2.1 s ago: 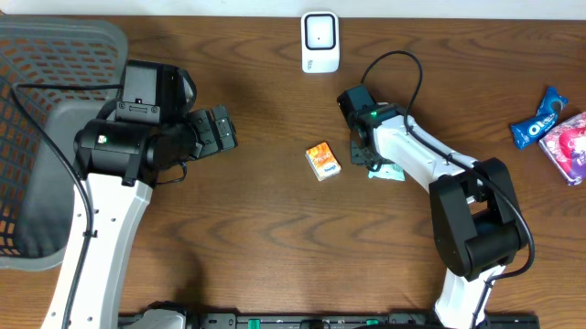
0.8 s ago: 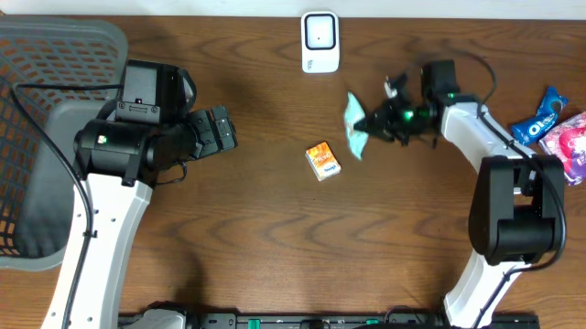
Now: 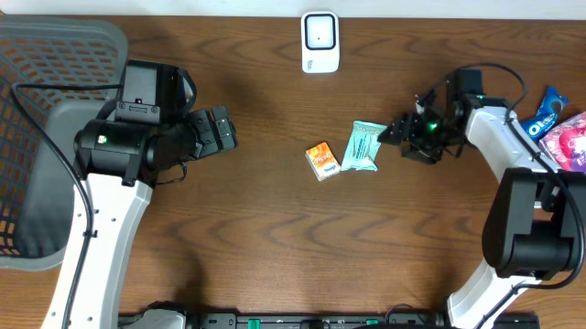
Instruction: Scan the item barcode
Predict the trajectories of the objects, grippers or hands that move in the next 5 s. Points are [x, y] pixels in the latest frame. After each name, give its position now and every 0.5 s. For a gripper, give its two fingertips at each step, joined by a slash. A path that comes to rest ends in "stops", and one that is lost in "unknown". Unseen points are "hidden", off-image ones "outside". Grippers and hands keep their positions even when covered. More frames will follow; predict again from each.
mint green wipes packet: [363, 146] [363, 146] [357, 146] [350, 79] [337, 26] [310, 27] [380, 38] [470, 89] [507, 121] stops
robot's right gripper: [379, 139]/[401, 152] [357, 144]/[386, 156] [359, 150]/[359, 150] [347, 77]/[347, 77] [335, 24]/[335, 24] [312, 26]/[312, 26] [385, 40]/[385, 40] [495, 79]/[519, 98] [460, 74]/[495, 97] [352, 112]/[383, 117] [311, 161]/[347, 156]

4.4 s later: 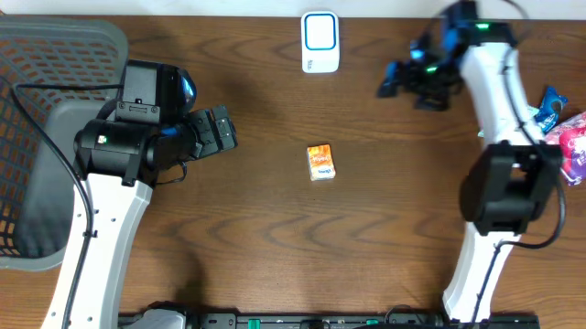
small orange tissue pack: [320, 162] [320, 162] [320, 162] [320, 162] [320, 162] [320, 156] [320, 154] hidden hidden hidden [318, 147]
robot's right gripper: [374, 97]/[407, 107] [310, 159]/[344, 156] [311, 157]/[334, 152] [302, 163]/[318, 159] [315, 167]/[315, 167] [321, 145]/[321, 145] [331, 145]/[334, 146] [314, 153]/[329, 151] [303, 163]/[323, 158] [315, 156]/[315, 156] [318, 141]/[318, 141]

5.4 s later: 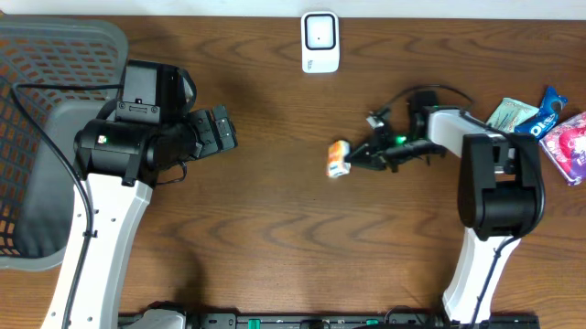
small orange tissue pack: [339, 158] [337, 157] [335, 155] [330, 157] [319, 137] [316, 124] [317, 89] [332, 24] hidden hidden hidden
robot's right gripper: [347, 160]/[349, 161] [370, 151]/[383, 159] [344, 145]/[357, 150] [334, 159]/[334, 159] [319, 135]/[319, 135] [318, 125]/[318, 125] [318, 93]/[318, 93] [336, 34]/[336, 34] [344, 5]/[344, 5] [342, 25]/[342, 25] [456, 50]/[456, 50]

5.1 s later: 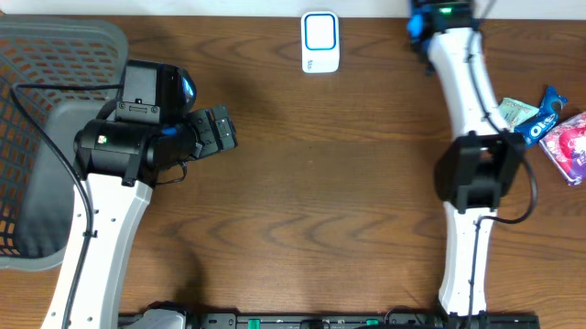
robot's right gripper: [480, 58]/[480, 58] [537, 87]/[541, 88] [520, 113]/[567, 120] [528, 82]/[584, 103] [421, 107]/[484, 115] [378, 172]/[436, 165] [376, 174]/[433, 167] [368, 160]/[423, 147] [387, 174]/[439, 159] [401, 186]/[450, 174] [409, 187]/[458, 177]

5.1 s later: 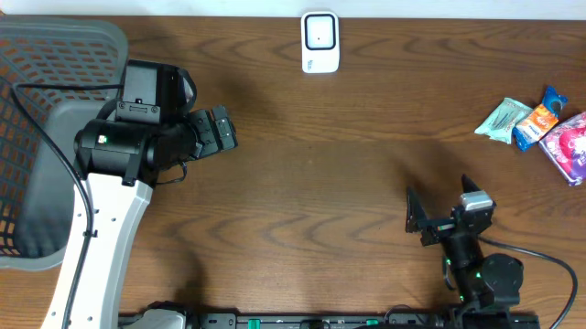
robot's left gripper: [185, 143]/[232, 129] [185, 143]/[232, 129] [185, 143]/[232, 129] [185, 143]/[232, 129] [185, 143]/[232, 129] [185, 143]/[232, 129] [185, 143]/[232, 129] [185, 143]/[232, 129] [182, 147]/[230, 134] [179, 193]/[227, 192] [194, 207]/[238, 218]
robot's right gripper: [409, 187]/[459, 176] [417, 184]/[468, 177] [427, 186]/[478, 186] [427, 187]/[478, 186] [419, 188]/[468, 185] stops

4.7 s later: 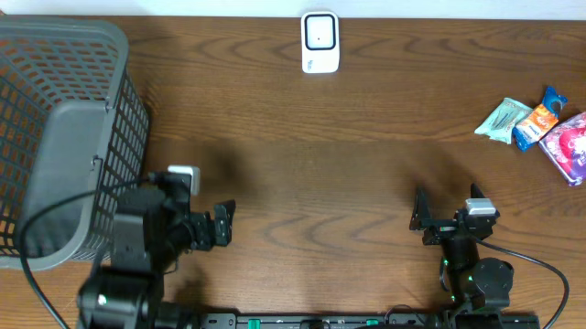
robot's left gripper: [187, 198]/[233, 204] [195, 203]/[239, 216] [195, 191]/[239, 205] [184, 182]/[229, 194] [156, 187]/[203, 187] [150, 187]/[198, 186] [146, 188]/[195, 186] stops

